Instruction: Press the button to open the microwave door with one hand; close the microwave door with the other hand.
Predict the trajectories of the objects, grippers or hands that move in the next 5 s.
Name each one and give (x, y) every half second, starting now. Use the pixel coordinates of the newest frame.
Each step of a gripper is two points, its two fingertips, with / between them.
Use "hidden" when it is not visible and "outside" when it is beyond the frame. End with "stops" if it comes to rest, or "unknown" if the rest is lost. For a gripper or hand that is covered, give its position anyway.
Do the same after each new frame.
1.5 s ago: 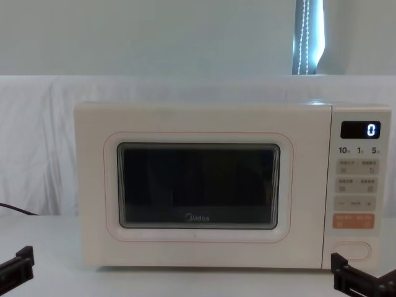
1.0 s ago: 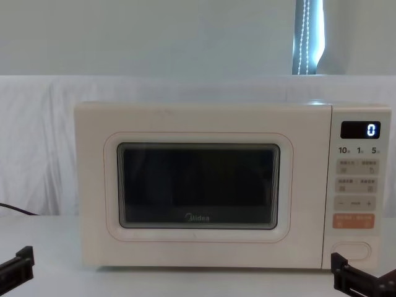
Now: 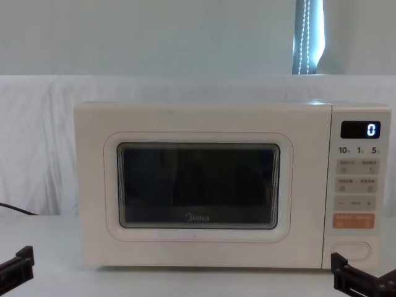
right gripper: (335, 260)/(395, 261) (338, 249)/(395, 248) (341, 238)/(393, 235) (347, 231)/(386, 228) (365, 237)/(380, 235) (371, 238)/(377, 237) (358, 243)/(363, 242) (348, 249)/(353, 247) (344, 251)/(349, 250) (349, 250)/(353, 249) (353, 249)/(357, 248)

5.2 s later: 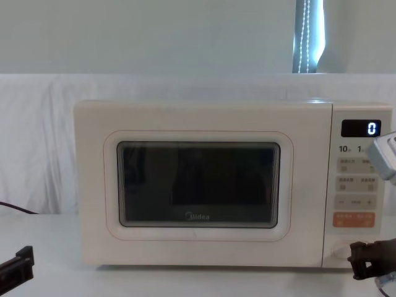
microwave door with dark window: (202, 186) (202, 186) (202, 186) (202, 186) (202, 186) (202, 186) (202, 186) (202, 186) (202, 186) (205, 191) (182, 207)

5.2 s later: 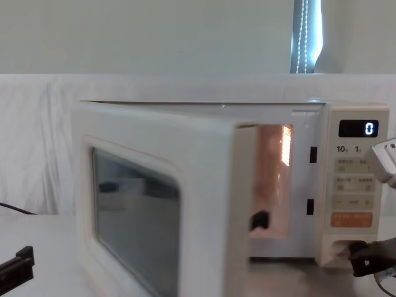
microwave door with dark window: (164, 212) (123, 213) stops
left gripper: (28, 252)/(0, 252) (28, 252)/(0, 252) (28, 252)/(0, 252) (28, 252)/(0, 252) (28, 252)/(0, 252) (28, 252)/(0, 252) (28, 252)/(0, 252) (29, 245)/(0, 245) (28, 209)/(0, 209) (16, 174)/(0, 174) (28, 154)/(20, 153)
right gripper: (352, 249)/(357, 247) (345, 253)/(350, 252) (362, 242)/(367, 241) (378, 231)/(383, 231) (391, 223)/(395, 222) outside outside outside outside outside outside

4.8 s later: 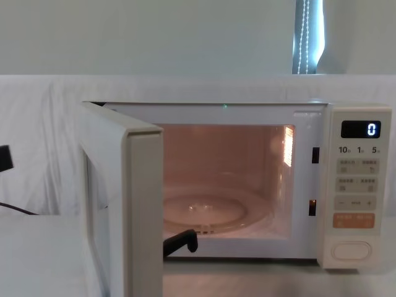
microwave door with dark window: (123, 213) (123, 213) (123, 213) (162, 212) (192, 208) (205, 203) (209, 197) (209, 191) (207, 187) (204, 186) (201, 184)
left gripper: (9, 156)/(0, 155) (49, 152)/(43, 151) (90, 149)/(86, 147) (134, 138)/(130, 136) (172, 137)/(167, 136) (190, 137)/(185, 135) (195, 133)/(191, 131) (199, 127)/(195, 126) (205, 126)/(201, 125) (203, 126)/(199, 124) (200, 125)/(195, 124)

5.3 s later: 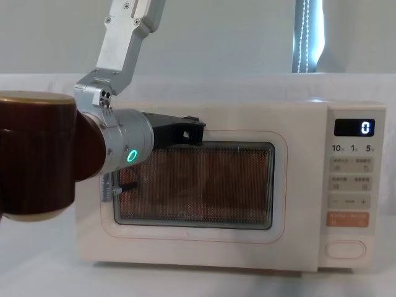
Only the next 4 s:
left gripper: (197, 124)/(192, 123) (199, 126)/(195, 124) (208, 126)/(204, 124) (210, 123)/(205, 122) (197, 123)/(186, 121) (169, 127)/(142, 124) (129, 151)/(98, 148) (83, 188)/(53, 186) (37, 225)/(9, 224)

